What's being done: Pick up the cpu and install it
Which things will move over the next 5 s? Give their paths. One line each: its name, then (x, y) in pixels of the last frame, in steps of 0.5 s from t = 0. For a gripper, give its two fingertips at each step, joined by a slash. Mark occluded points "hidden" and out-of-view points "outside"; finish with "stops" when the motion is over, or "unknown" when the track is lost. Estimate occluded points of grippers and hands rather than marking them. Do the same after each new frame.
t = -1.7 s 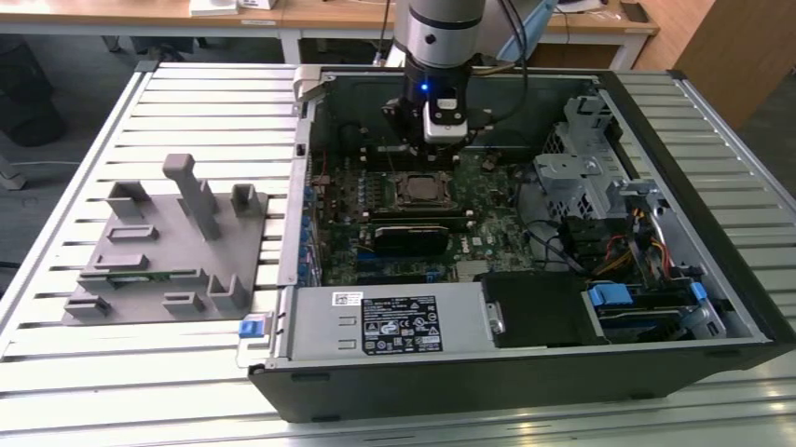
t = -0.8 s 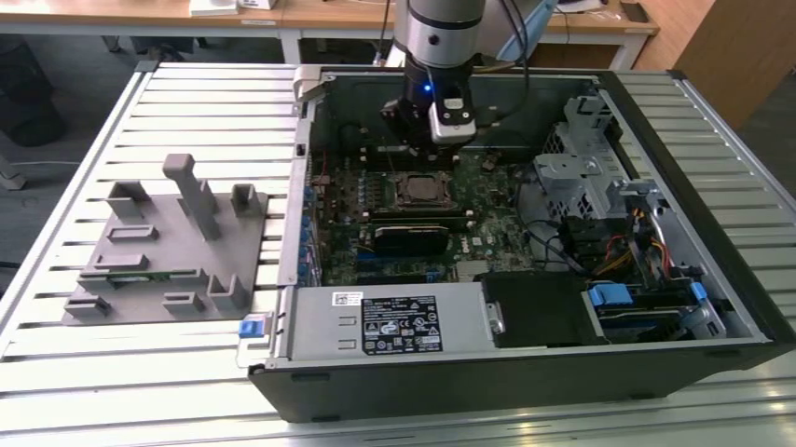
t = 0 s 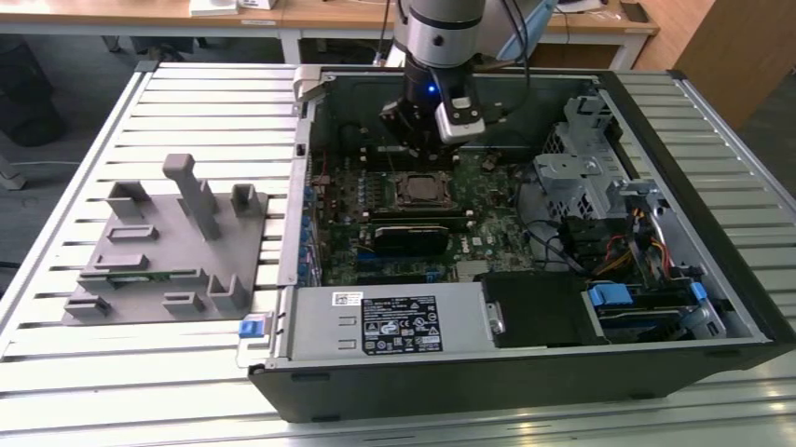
gripper: (421, 172)/(421, 171) (421, 171)/(421, 171) (422, 167)/(421, 167) (422, 162)/(422, 162) (423, 159)/(422, 159) (422, 158)/(422, 158) (414, 158)/(414, 158) (405, 158)/(404, 158) (403, 159)/(403, 159) (400, 159)/(400, 159) (394, 159)/(393, 159)

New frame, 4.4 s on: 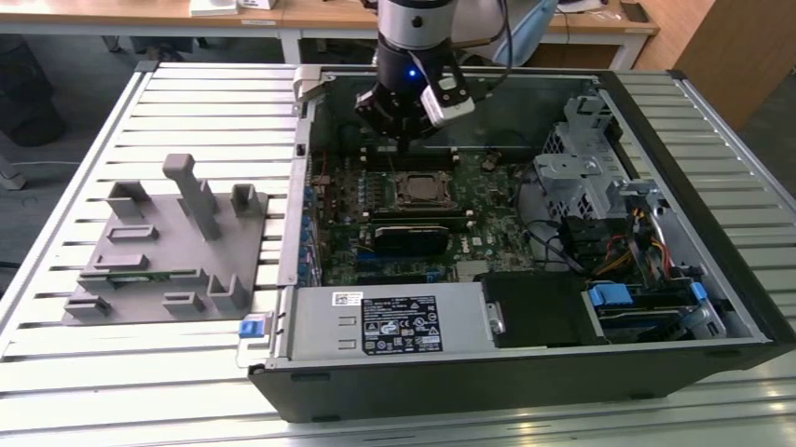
gripper: (401, 159)/(401, 159) (395, 159)/(394, 159) (391, 159)/(390, 159) (387, 159)/(387, 159) (387, 158)/(386, 158) (382, 158)/(382, 158) (380, 156)/(380, 156) (377, 153)/(377, 153) (376, 151)/(375, 151) (376, 149)/(376, 149) (383, 149)/(383, 149)

